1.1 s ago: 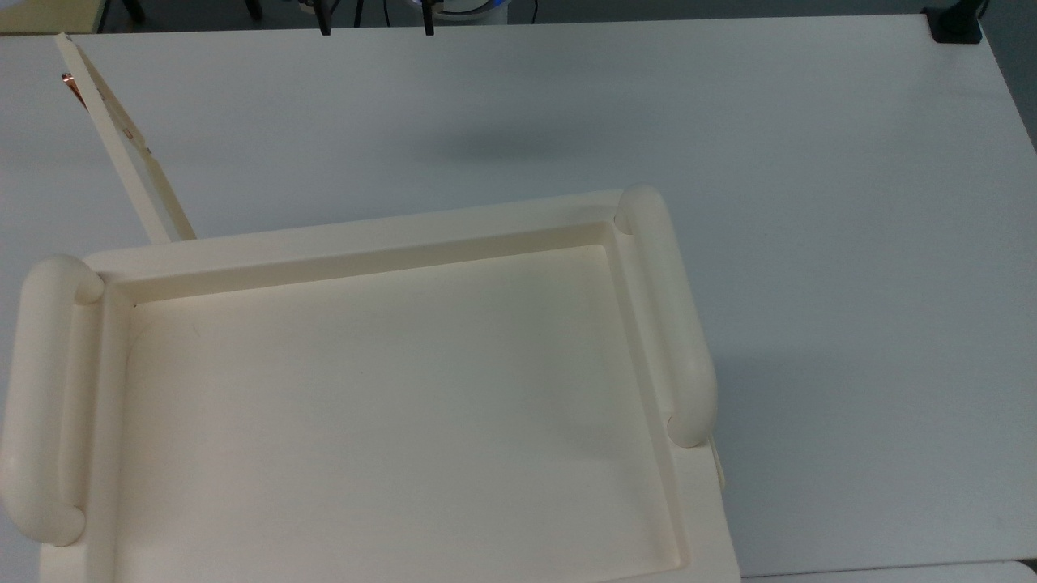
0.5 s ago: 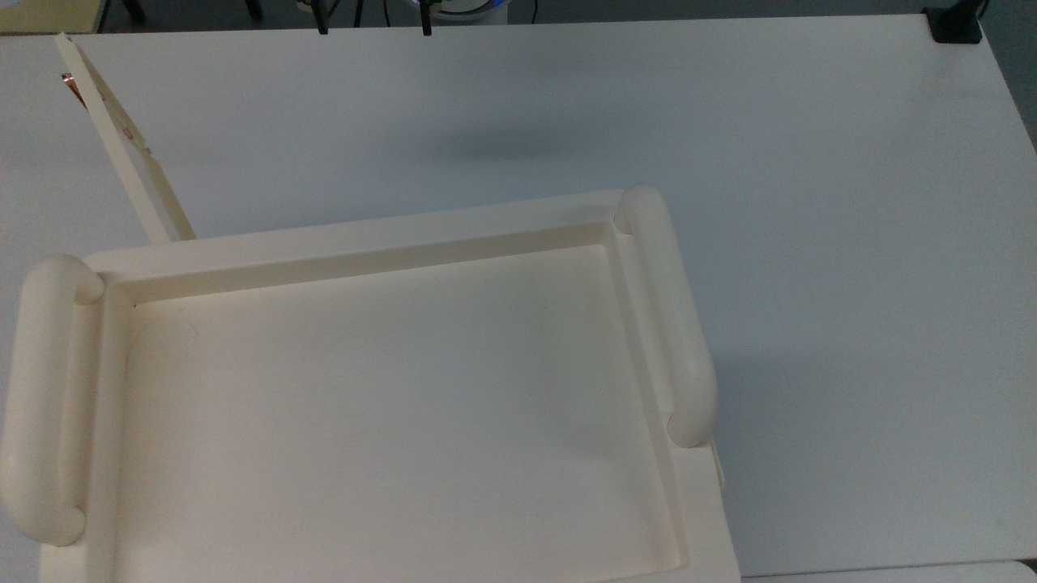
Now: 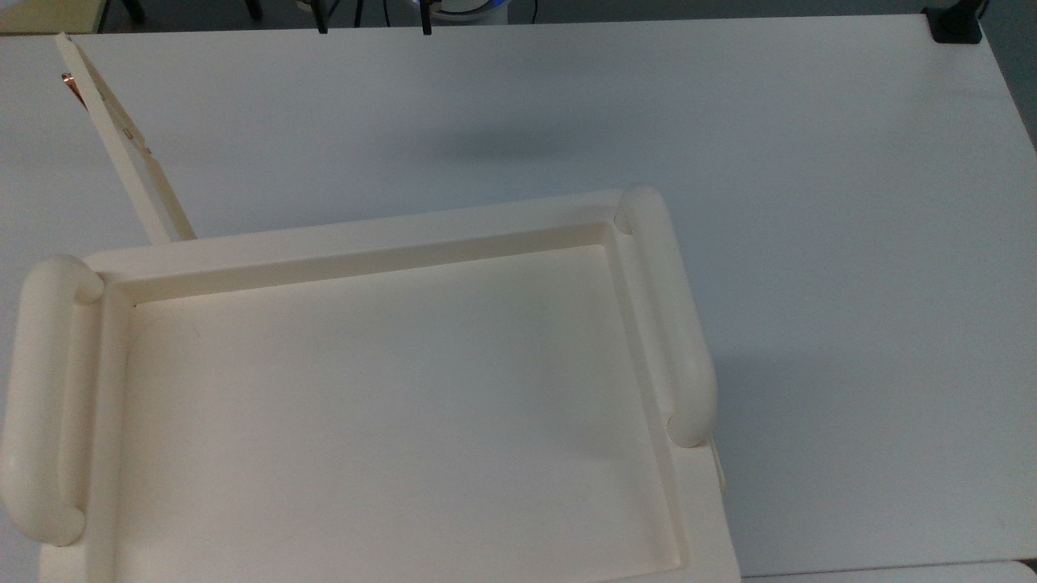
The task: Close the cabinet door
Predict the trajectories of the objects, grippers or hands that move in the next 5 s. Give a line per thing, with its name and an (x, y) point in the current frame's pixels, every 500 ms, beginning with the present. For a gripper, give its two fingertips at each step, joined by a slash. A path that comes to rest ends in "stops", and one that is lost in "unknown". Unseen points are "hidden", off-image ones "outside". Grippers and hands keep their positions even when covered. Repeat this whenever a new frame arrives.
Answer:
cream cabinet door: (162, 207) (162, 207) (162, 207) (162, 207) (162, 207) (162, 207) (162, 207) (182, 203) (227, 196) (278, 199) (324, 212)
black Robotiq gripper: (322, 32)/(428, 34) (315, 19)/(422, 20) (320, 11)/(398, 13) outside outside outside outside outside (161, 74)/(183, 73) (252, 80)/(285, 70) (325, 96)/(370, 80)

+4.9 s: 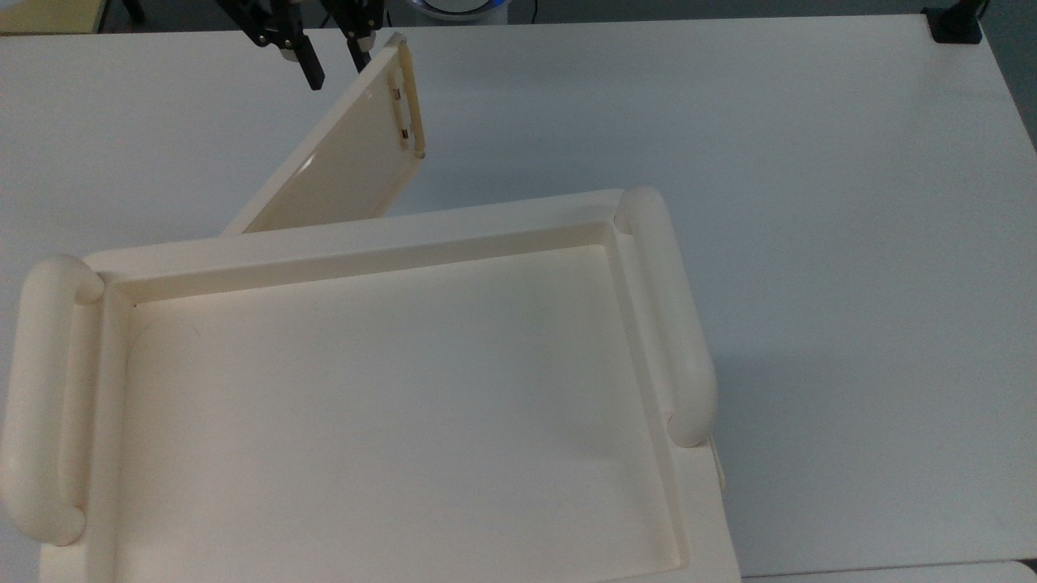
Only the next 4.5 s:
cream cabinet door: (319, 209) (359, 239) hidden hidden hidden hidden hidden hidden hidden hidden
black Robotiq gripper: (318, 87)/(365, 71) (379, 156)/(406, 147) (400, 218)/(435, 214) (394, 245)/(444, 241) (383, 249)/(444, 244) (382, 218)/(443, 213) (351, 126)/(432, 120) (318, 48)/(420, 47) (302, 18)/(405, 21) (293, 13)/(397, 19)

